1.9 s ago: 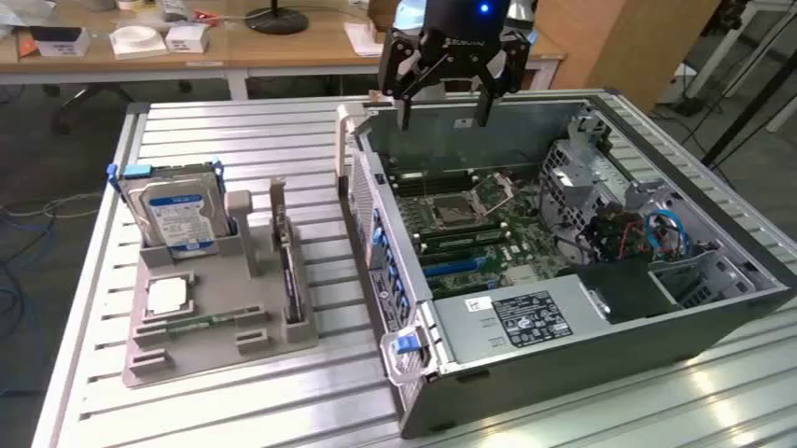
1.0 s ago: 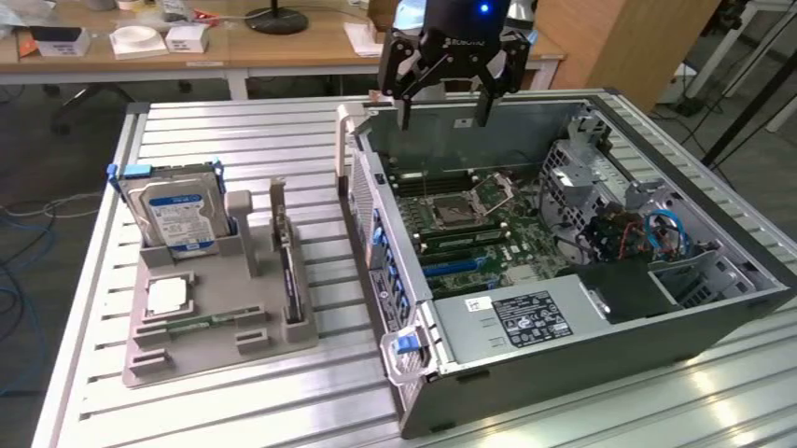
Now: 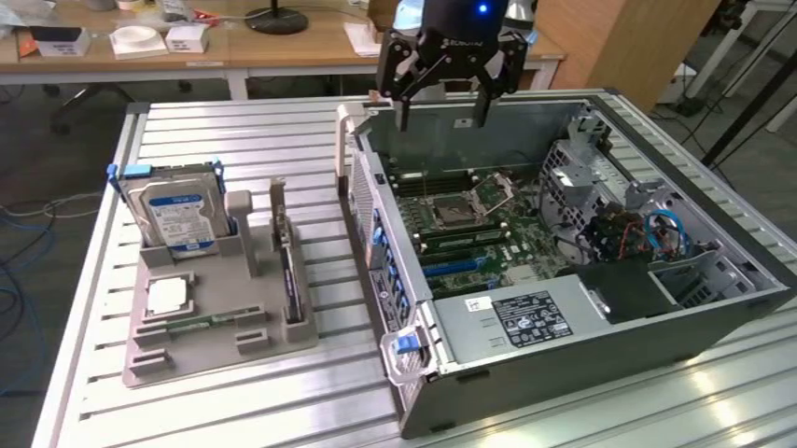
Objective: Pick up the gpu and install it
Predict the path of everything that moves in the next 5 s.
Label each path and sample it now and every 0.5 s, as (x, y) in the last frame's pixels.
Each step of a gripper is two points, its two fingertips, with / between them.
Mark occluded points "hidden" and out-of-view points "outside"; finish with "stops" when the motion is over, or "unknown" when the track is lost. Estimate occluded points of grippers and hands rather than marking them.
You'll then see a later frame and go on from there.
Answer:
gripper: (473, 125)/(403, 128) (459, 129)/(401, 132) (445, 133)/(402, 135) (422, 136)/(389, 138) (392, 140)/(380, 140) (367, 142)/(366, 142) (347, 144)/(346, 144) (326, 147)/(325, 147) (304, 149)/(304, 149) (291, 151)/(290, 151) (280, 152)/(279, 152)

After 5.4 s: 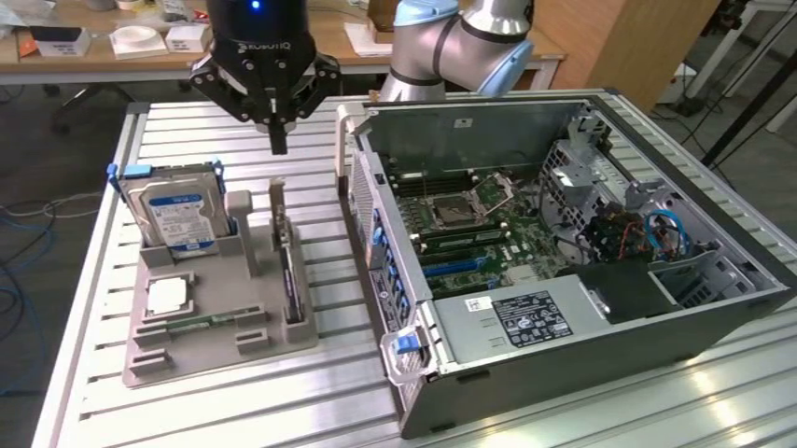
gripper: (280, 152)/(279, 152) (280, 152)/(279, 152) (280, 152)/(279, 152) (283, 152)/(276, 153) (284, 158)/(276, 159) (289, 166)/(272, 167) (300, 182)/(266, 185) (304, 194)/(265, 198) (304, 201)/(267, 204) (305, 207)/(268, 210) (305, 212)/(269, 216)

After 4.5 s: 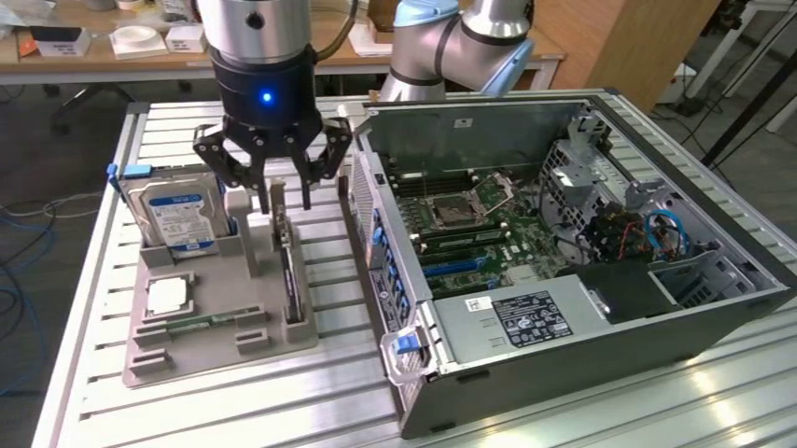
gripper: (305, 207)/(268, 210) (305, 212)/(269, 216) (306, 218)/(270, 222) (306, 224)/(271, 227) (307, 229)/(272, 232) (307, 234)/(273, 237) (307, 239)/(273, 241) (307, 244)/(273, 247) (304, 250)/(271, 253) (304, 255)/(271, 257) (304, 260)/(272, 262)

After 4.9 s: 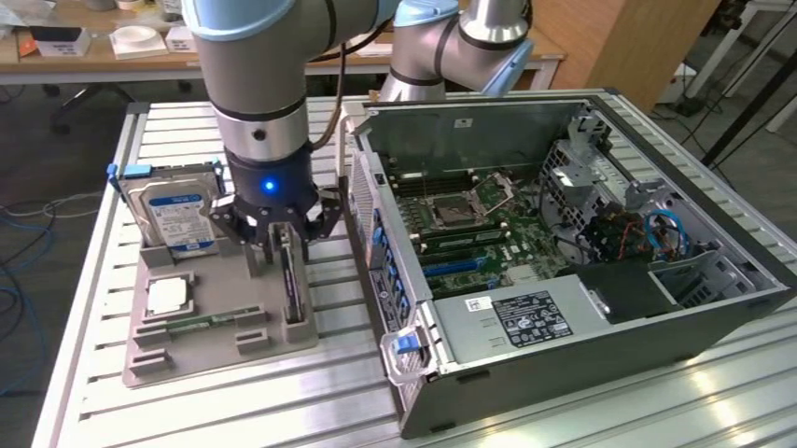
gripper: (304, 259)/(272, 261) (305, 267)/(272, 270) (305, 272)/(273, 275) (303, 272)/(275, 275) (302, 273)/(277, 275) stops

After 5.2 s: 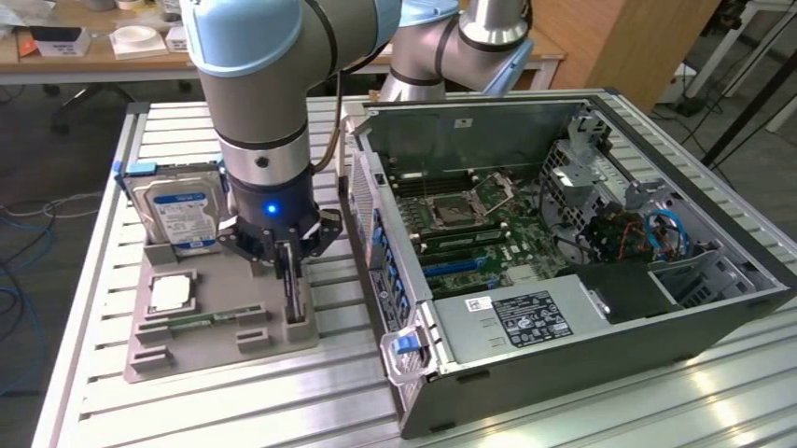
graphics card: (289, 259) (289, 259) (289, 259) (288, 257) (286, 247) (284, 237) (282, 226) (281, 214) (282, 203) (287, 193) (300, 181)
gripper: (297, 274)/(283, 276) (297, 274)/(283, 276) (297, 274)/(283, 276) (297, 271)/(282, 272) (295, 259)/(280, 261) (294, 247)/(279, 248) (292, 234)/(277, 236) (290, 220)/(274, 221) (289, 206)/(272, 206) (298, 190)/(281, 191) (309, 184)/(292, 185)

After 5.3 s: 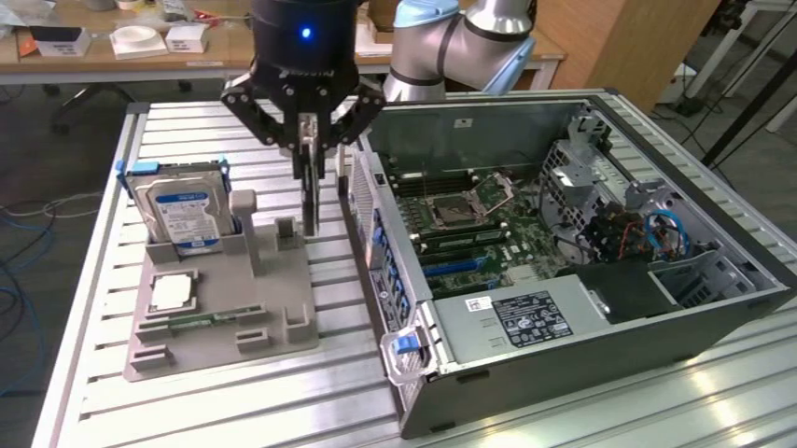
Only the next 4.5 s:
graphics card: (309, 174) (321, 165) (329, 161) (334, 161) (340, 160) (346, 160) (352, 159) (355, 159) stops
gripper: (317, 177)/(300, 177) (327, 164)/(310, 164) (333, 163)/(316, 163) (341, 162)/(324, 162) (350, 162)/(333, 162) (354, 161)/(338, 161) (358, 161)/(341, 161) (361, 160)/(345, 161) stops

